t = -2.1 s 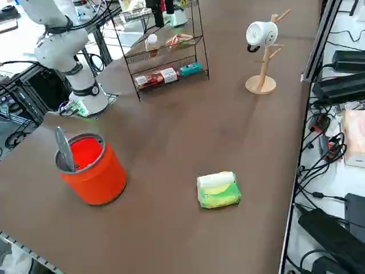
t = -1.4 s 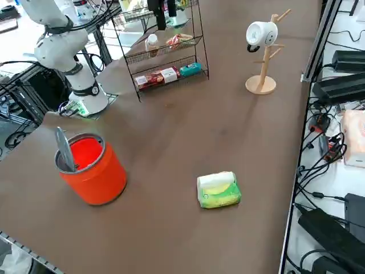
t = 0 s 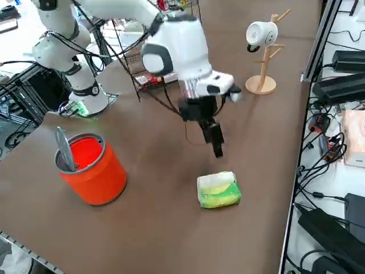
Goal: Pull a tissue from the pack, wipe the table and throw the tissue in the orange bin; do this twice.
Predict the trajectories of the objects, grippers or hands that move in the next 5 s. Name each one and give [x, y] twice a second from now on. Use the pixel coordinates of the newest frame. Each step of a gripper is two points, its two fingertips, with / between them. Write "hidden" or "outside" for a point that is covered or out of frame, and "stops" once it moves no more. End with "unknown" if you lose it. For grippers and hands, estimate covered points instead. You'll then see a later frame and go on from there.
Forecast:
white tissue: [216, 180] [216, 180] [216, 180] [216, 177] [216, 169] [216, 162] [200, 114] [187, 90] [178, 89] [171, 90] [171, 96]
gripper: [218, 155]/[209, 141] [214, 184]/[204, 170] [215, 187]/[206, 175] [215, 185]/[212, 181] [216, 182]/[216, 182] [212, 152]/[211, 152] [197, 91]/[197, 91] [185, 72]/[186, 71] [174, 73]/[174, 73] [172, 81]/[172, 81] [172, 86]/[172, 86]

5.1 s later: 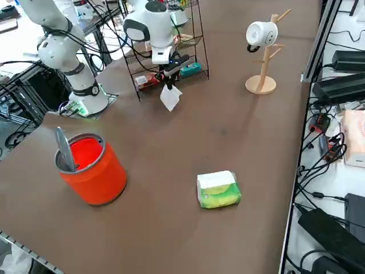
white tissue: [171, 97] [169, 101] [170, 103] [172, 101] [175, 100] [175, 100] [172, 102] stops
gripper: [172, 88]/[172, 88] [169, 97]/[169, 97] [174, 94]/[175, 94] [181, 88]/[181, 88] [182, 88]/[183, 88] [175, 92]/[175, 92] [168, 98]/[168, 98] [165, 102]/[166, 102] [167, 105]/[167, 104] [169, 105]/[169, 104] [176, 101]/[177, 101]

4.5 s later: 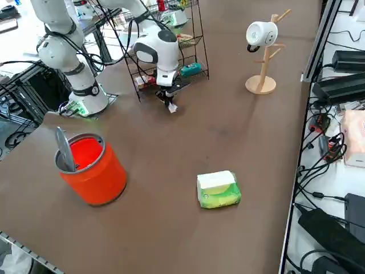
white tissue: [171, 106] [171, 104] [171, 103] [172, 101] [173, 100] [161, 98] [144, 97] [122, 98] [88, 107] [79, 118] [83, 132]
gripper: [169, 105]/[169, 104] [176, 101]/[177, 101] [170, 102]/[171, 102] [166, 104]/[167, 104] [173, 97]/[173, 97] [167, 90]/[167, 90] [148, 85]/[149, 85] [115, 86]/[115, 86] [75, 93]/[75, 93] [66, 108]/[66, 108] [73, 124]/[73, 124]

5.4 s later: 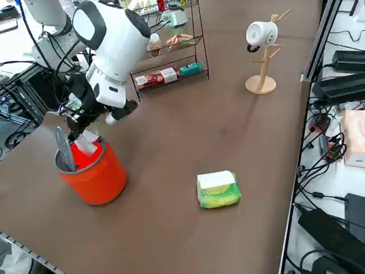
white tissue: [86, 142] [88, 149] [89, 152] [90, 150] [93, 148] [98, 147] hidden hidden hidden hidden hidden
gripper: [73, 138]/[74, 137] [75, 149]/[77, 148] [70, 153]/[84, 141] [65, 155]/[83, 139] [72, 156]/[86, 138] [82, 162]/[88, 141] [78, 168]/[81, 145] [77, 169]/[78, 145] [98, 161]/[99, 137] [144, 159]/[141, 138] [194, 175]/[189, 156]

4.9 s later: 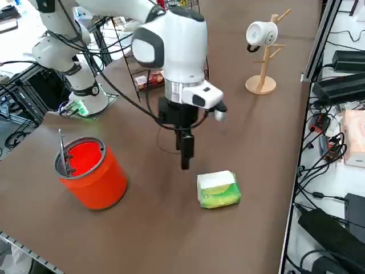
white tissue: [216, 179] [216, 179] [216, 179] [216, 179] [216, 179] [216, 180] [216, 181] [208, 159] [197, 130] [182, 107] [173, 97]
gripper: [185, 169]/[180, 150] [216, 182]/[211, 163] [224, 187]/[223, 167] [225, 191]/[226, 170] [224, 195]/[226, 174] [224, 189]/[225, 178] [225, 181]/[225, 181] [223, 169]/[223, 168] [209, 126]/[209, 126] [191, 98]/[191, 97] [178, 96]/[178, 96]

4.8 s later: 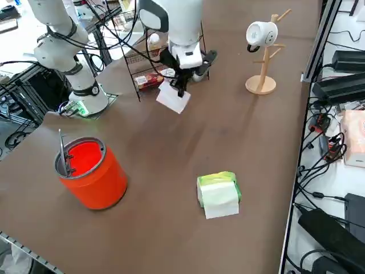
white tissue: [173, 96] [172, 98] [170, 100] [168, 102] [166, 105] [166, 106] [167, 104] [172, 101] [173, 100] [171, 99] [169, 99]
gripper: [183, 95]/[183, 94] [176, 96]/[177, 96] [173, 100]/[173, 100] [173, 104]/[173, 104] [169, 112]/[169, 112] [167, 115]/[167, 115] [173, 108]/[173, 108] [181, 102]/[181, 102] [179, 104]/[179, 104] [177, 108]/[177, 108] [171, 100]/[171, 100]

